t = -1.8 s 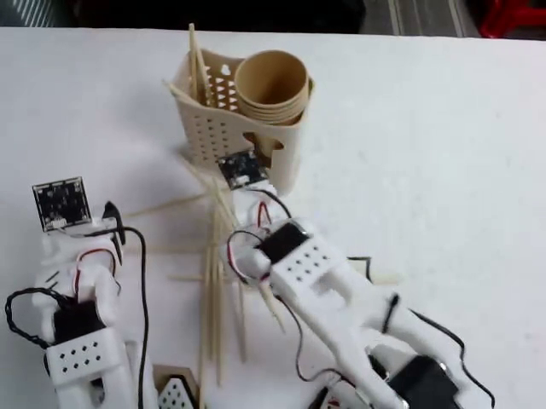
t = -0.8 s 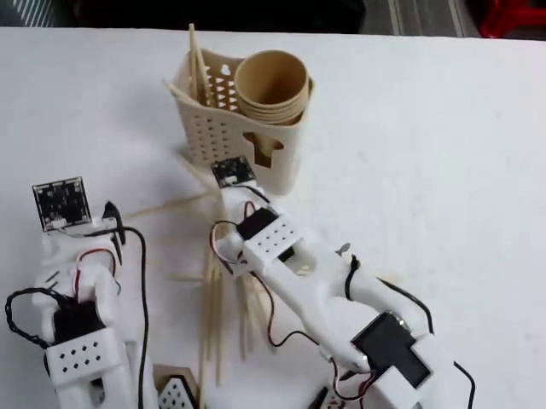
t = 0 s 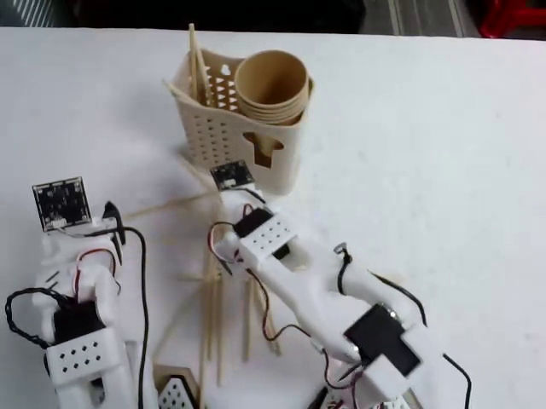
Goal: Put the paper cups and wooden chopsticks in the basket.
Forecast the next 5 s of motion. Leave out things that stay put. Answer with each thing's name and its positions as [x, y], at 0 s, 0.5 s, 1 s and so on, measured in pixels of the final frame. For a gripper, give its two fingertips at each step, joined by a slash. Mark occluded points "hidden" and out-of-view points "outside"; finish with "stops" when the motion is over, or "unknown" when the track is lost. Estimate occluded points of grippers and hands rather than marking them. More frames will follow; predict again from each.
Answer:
wooden chopstick: [244, 269] [239, 268] [240, 236] [221, 148] [208, 64] [203, 53] [203, 89] stops
wooden chopstick: [241, 264] [235, 264] [236, 230] [216, 142] [204, 60] [200, 51] [207, 119] [209, 122] stops
left gripper: [87, 213]/[109, 203] [87, 213]/[109, 203] [87, 213]/[109, 203] [87, 213]/[109, 203] [87, 213]/[109, 203] [86, 213]/[108, 203] [87, 213]/[109, 203] [119, 220]/[145, 221] [153, 230]/[181, 242] [184, 247]/[208, 258] [187, 248]/[210, 257]
right gripper: [233, 259]/[243, 256] [230, 258]/[238, 256] [232, 223]/[240, 222] [213, 137]/[223, 135] [202, 47]/[213, 45] [195, 31]/[206, 28] [210, 41]/[237, 36] [272, 125]/[297, 120] [326, 194]/[347, 190] [329, 199]/[349, 197] [328, 200]/[349, 198]

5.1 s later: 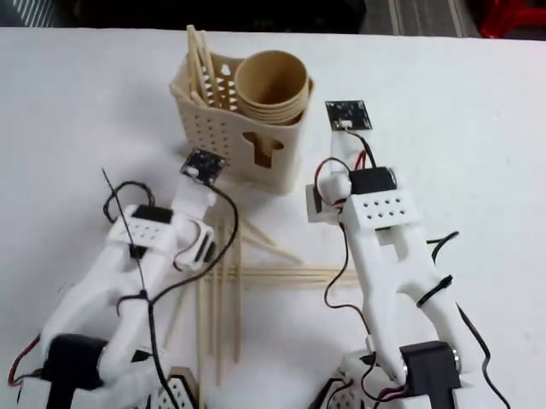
wooden chopstick: [188, 299] [185, 295] [182, 291] [135, 262] [107, 245] [109, 244] stops
wooden chopstick: [202, 327] [198, 317] [194, 307] [170, 269] [148, 224] [165, 130] [184, 71] [190, 80] [197, 88] stops
wooden chopstick: [184, 201] [186, 205] [187, 209] [187, 209] [187, 209] [187, 209] [187, 209] [187, 209] [187, 209] [183, 210] [179, 211]
left gripper: [186, 247]/[209, 256] [192, 239]/[207, 245] [198, 232]/[206, 235] [194, 193]/[201, 197] [188, 149]/[195, 153] [190, 71]/[199, 74] [186, 25]/[199, 28] [170, 37]/[192, 42] [154, 49]/[185, 56] [154, 102]/[178, 115] [155, 155]/[171, 173]
right gripper: [328, 200]/[349, 198] [331, 199]/[351, 197] [334, 199]/[354, 197] [334, 198]/[354, 196] [334, 198]/[354, 196] [334, 198]/[354, 196] [334, 198]/[354, 196] [334, 199]/[354, 197] [334, 199]/[354, 198] [338, 199]/[358, 198] [342, 198]/[362, 198]

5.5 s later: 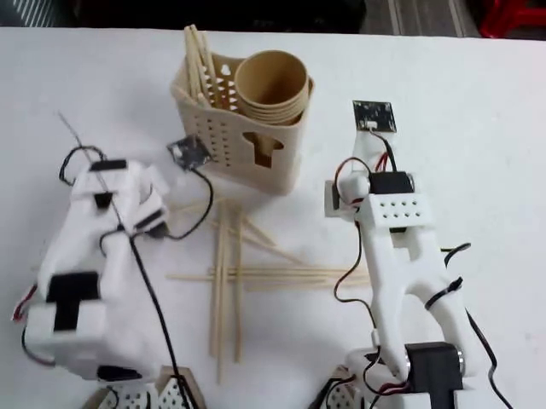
wooden chopstick: [111, 239] [102, 241] [94, 243] [85, 245] [107, 196] [115, 128] [148, 102] [182, 76] [210, 61] [218, 89] [225, 107]
wooden chopstick: [175, 212] [169, 211] [164, 210] [158, 209] [141, 176] [155, 91] [174, 73] [192, 55] [208, 47] [218, 77] [224, 95]
wooden chopstick: [218, 278] [216, 278] [213, 278] [210, 278] [160, 268] [155, 264] stops
left gripper: [156, 208]/[165, 232] [146, 211]/[153, 230] [137, 215]/[142, 227] [127, 218]/[131, 225] [103, 194]/[108, 201] [111, 126]/[118, 131] [143, 93]/[152, 96] [176, 60]/[185, 61] [199, 39]/[213, 38] [188, 61]/[216, 64] [168, 94]/[206, 103]

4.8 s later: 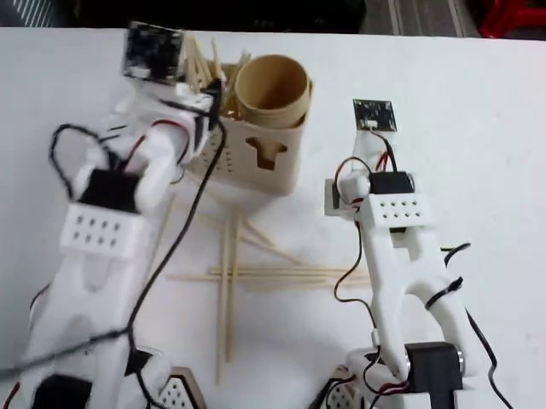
wooden chopstick: [224, 302] [224, 302] [224, 302] [225, 302] [226, 302] [229, 301] [234, 300] [237, 301] [237, 302] [237, 303] [231, 281]
wooden chopstick: [234, 284] [234, 284] [234, 284] [234, 284] [234, 284] [235, 284] [240, 286] [243, 292] [244, 295] [244, 296] [235, 273]
left gripper: [181, 75]/[218, 80] [140, 133]/[174, 137] [92, 199]/[121, 193] [93, 207]/[118, 200] [95, 215]/[114, 208] [96, 220]/[112, 213] stops
right gripper: [346, 198]/[366, 198] [313, 212]/[334, 209] [258, 237]/[280, 227] [243, 240]/[265, 231] [228, 243]/[250, 236] [220, 244]/[239, 239] [223, 242]/[234, 239] [222, 244]/[234, 240] [222, 246]/[233, 242] [223, 246]/[232, 243] [218, 231]/[226, 228]

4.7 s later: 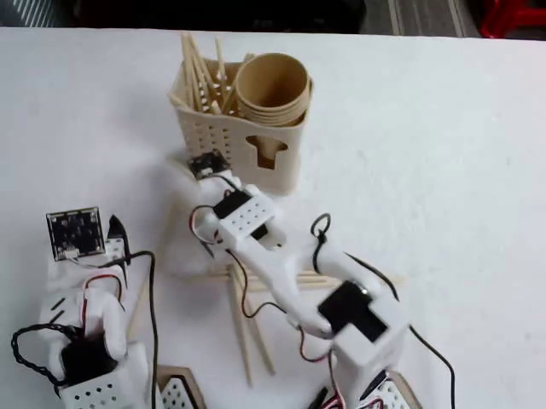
wooden chopstick: [237, 303] [227, 267] [211, 160] [225, 96] [234, 58] hidden hidden [232, 128] stops
wooden chopstick: [245, 297] [229, 257] [215, 157] [225, 94] [230, 56] hidden [237, 107] stops
right gripper: [224, 245]/[232, 242] [214, 222]/[223, 218] [206, 123]/[218, 121] [220, 58]/[236, 56] [225, 29]/[248, 25] [235, 88]/[259, 78] [268, 196]/[285, 181] [284, 260]/[297, 243] [290, 284]/[301, 265] [290, 285]/[298, 267] [289, 278]/[294, 268]

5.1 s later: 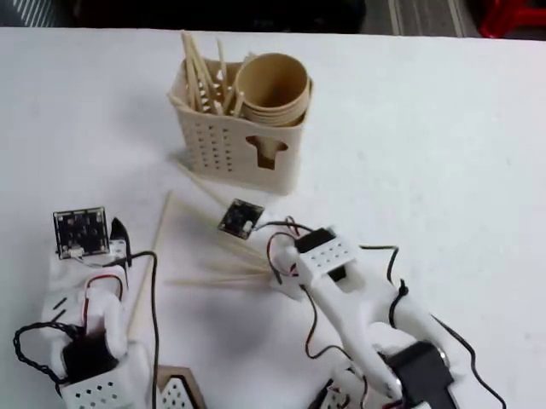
wooden chopstick: [244, 278] [275, 232] [283, 225] [272, 257] [266, 266] [266, 261] [266, 255] [266, 257] [266, 259] [268, 244] [269, 212]
wooden chopstick: [284, 273] [296, 233] [299, 220] [282, 258] [281, 271] [279, 269] [277, 264] [277, 265] [276, 267] [272, 240] [263, 200]
wooden chopstick: [288, 270] [299, 232] [301, 220] [286, 257] [284, 270] [282, 267] [280, 262] [279, 263] [279, 265] [275, 240] [265, 201]
wooden chopstick: [317, 284] [320, 254] [317, 237] [305, 278] [301, 292] [298, 289] [296, 285] [295, 284] [295, 287] [289, 259] [277, 216]
wooden chopstick: [234, 236] [239, 207] [229, 200] stops
right gripper: [288, 277]/[293, 268] [299, 245]/[305, 237] [295, 233]/[303, 227] [284, 268]/[292, 260] [281, 281]/[293, 267] [274, 274]/[289, 259] [274, 266]/[286, 254] [273, 267]/[282, 259] [274, 271]/[282, 263] [273, 250]/[281, 243] [266, 220]/[276, 213]

